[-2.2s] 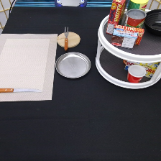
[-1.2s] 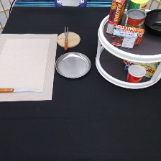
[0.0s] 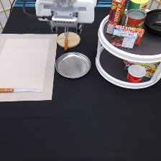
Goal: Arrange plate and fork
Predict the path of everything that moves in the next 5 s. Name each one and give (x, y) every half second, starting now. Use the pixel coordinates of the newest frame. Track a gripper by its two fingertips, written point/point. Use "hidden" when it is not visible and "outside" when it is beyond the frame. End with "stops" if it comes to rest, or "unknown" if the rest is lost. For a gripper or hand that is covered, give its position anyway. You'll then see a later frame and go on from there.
round metal plate: (73, 65) (73, 65) (73, 65) (73, 65) (73, 65) (70, 65) (64, 65) (55, 65) (45, 66) (36, 67) (28, 65)
gripper: (56, 31)/(76, 32) (58, 47)/(77, 47) (62, 56)/(80, 56) (63, 62)/(80, 61) (63, 66)/(80, 65) (60, 66)/(76, 65) (53, 66)/(70, 65) (44, 66)/(61, 66) (34, 65)/(51, 66) (26, 66)/(42, 68) (18, 65)/(35, 67)

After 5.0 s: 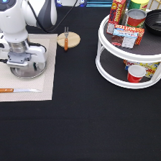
round metal plate: (28, 65) (22, 64) stops
gripper: (18, 65)/(35, 67) (12, 63)/(28, 65) (11, 61)/(27, 64) (14, 58)/(32, 60) (25, 50)/(43, 51) (31, 46)/(50, 46) (39, 36)/(58, 35) (49, 31)/(66, 30) (54, 33)/(70, 32) (57, 36)/(72, 34) (57, 41)/(72, 40)

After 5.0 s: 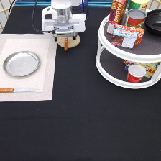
wooden-handled fork: (66, 39) (66, 39) (67, 39) (66, 39) (63, 37) (59, 31) (51, 30) (42, 30) (36, 31) (37, 31) (37, 30)
gripper: (57, 41)/(72, 40) (58, 42)/(73, 41) (59, 43)/(73, 42) (61, 42)/(70, 42) (62, 42)/(64, 42) (58, 34)/(60, 34) (49, 33)/(51, 33) (39, 32)/(42, 33) (34, 33)/(36, 33) stops

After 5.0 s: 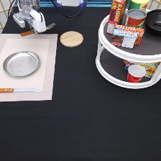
wooden-handled fork: (37, 30) (35, 32) (33, 33) (31, 35) (31, 38) (30, 40) (27, 39) (28, 39) (29, 39) stops
gripper: (34, 32)/(35, 33) (32, 33)/(33, 34) (30, 35)/(31, 36) (28, 36)/(28, 37) (27, 39)/(27, 40) (27, 40)/(27, 42) (24, 39)/(24, 41) (26, 39)/(26, 41) (26, 39)/(26, 41) (24, 35)/(23, 41) (24, 23)/(22, 33)

